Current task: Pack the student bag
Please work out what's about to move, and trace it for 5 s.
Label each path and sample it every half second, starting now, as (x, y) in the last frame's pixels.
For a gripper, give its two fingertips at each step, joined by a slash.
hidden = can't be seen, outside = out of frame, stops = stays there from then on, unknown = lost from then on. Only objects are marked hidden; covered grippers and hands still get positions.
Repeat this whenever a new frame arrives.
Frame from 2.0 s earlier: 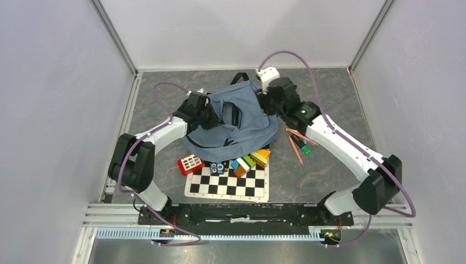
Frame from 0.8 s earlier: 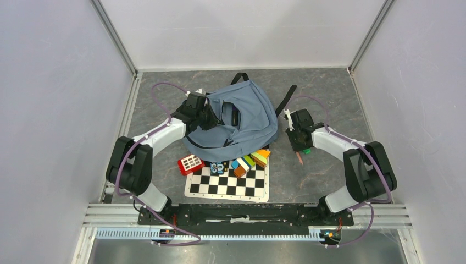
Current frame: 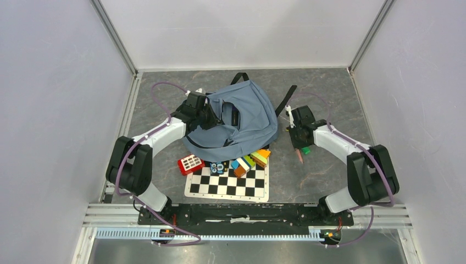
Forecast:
orange pen: (296, 150) (255, 131) (245, 127) (236, 122) (234, 119) (232, 116) stops
robot's right gripper: (296, 147)/(296, 147) (255, 129)/(255, 129) (240, 129)/(240, 129) (236, 120)/(236, 120) (237, 112)/(237, 112) (234, 107)/(235, 107) (231, 105)/(239, 103) (242, 103)/(256, 96) (294, 127)/(306, 125) (297, 142)/(307, 140) (298, 150)/(307, 148)

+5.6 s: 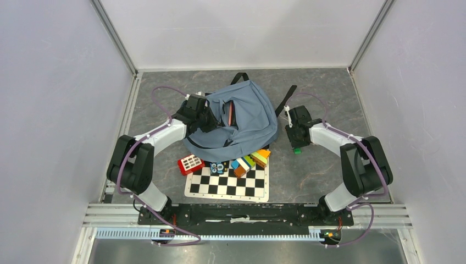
black highlighter with green cap: (295, 141) (289, 140) (280, 137) (258, 141) (253, 169) (258, 176) (258, 176) (256, 176) (258, 175) (260, 174) (260, 168)
robot's right gripper: (293, 147)/(297, 146) (290, 154)/(295, 153) (277, 144)/(281, 142) (240, 123)/(243, 122) (242, 127)/(242, 127) (260, 152)/(267, 148) (257, 170)/(268, 164) (257, 177)/(270, 170) (251, 178)/(264, 170) (261, 175)/(268, 172) (261, 169)/(261, 169)

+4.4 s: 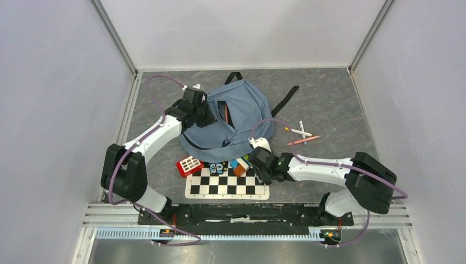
black highlighter with green cap: (260, 174) (261, 170) (254, 149) (236, 119) (229, 114) (227, 114) (226, 115) stops
robot's left gripper: (216, 121)/(216, 121) (216, 123)/(217, 122) (218, 122)/(218, 122) (219, 119)/(220, 119) (218, 113)/(224, 110) (220, 114)/(220, 114) stops
robot's right gripper: (260, 176)/(269, 172) (263, 170)/(263, 170) (250, 147)/(250, 147) (236, 114)/(236, 114) (231, 115)/(231, 115) (228, 113)/(228, 113) (229, 113)/(229, 113) (221, 111)/(232, 108) (228, 99)/(247, 89) (286, 108)/(306, 103) (311, 135)/(326, 141)

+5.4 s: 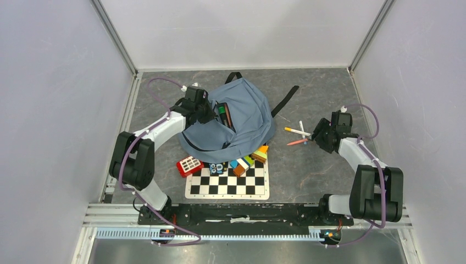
orange pen: (302, 140) (302, 141) (305, 146) (305, 146) (304, 146) (304, 146) (308, 147) (307, 150) (299, 153) (283, 155) (283, 156)
robot's right gripper: (309, 138)/(319, 146) (308, 136)/(315, 141) (308, 137)/(312, 141) (308, 137)/(311, 139) (308, 135)/(312, 137) (306, 136)/(312, 138) (308, 137)/(311, 138) (311, 144)/(313, 144) (290, 142)/(292, 142) (276, 145)/(285, 142) (278, 152)/(282, 150)

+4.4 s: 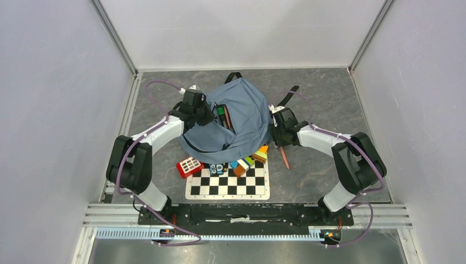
orange pen: (283, 155) (282, 155) (288, 158) (259, 124) (233, 125) (227, 124) (223, 121) stops
robot's right gripper: (275, 144)/(284, 141) (278, 152)/(283, 150) (284, 153)/(284, 153) (259, 120)/(259, 120) (233, 127)/(233, 127) (225, 120)/(225, 120) (222, 112)/(222, 112) (218, 112)/(225, 109) (230, 110)/(241, 104) (281, 117)/(294, 111) (285, 129)/(296, 121)

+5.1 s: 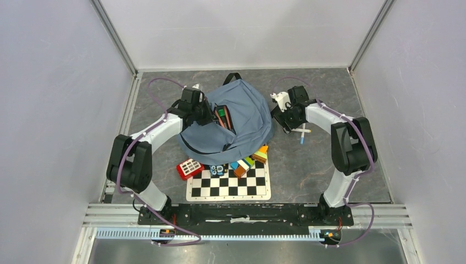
white marker with yellow cap: (296, 130) (296, 130) (294, 125) (281, 115) (252, 118) (228, 120) (225, 116) (226, 117) (228, 118) stops
robot's right gripper: (285, 131)/(295, 123) (290, 131)/(297, 126) (294, 129)/(294, 129) (274, 110)/(274, 110) (235, 124)/(235, 124) (227, 119)/(227, 119) (224, 112)/(224, 112) (226, 114)/(226, 114) (222, 114)/(229, 111) (238, 102)/(247, 98) (296, 124)/(305, 123)

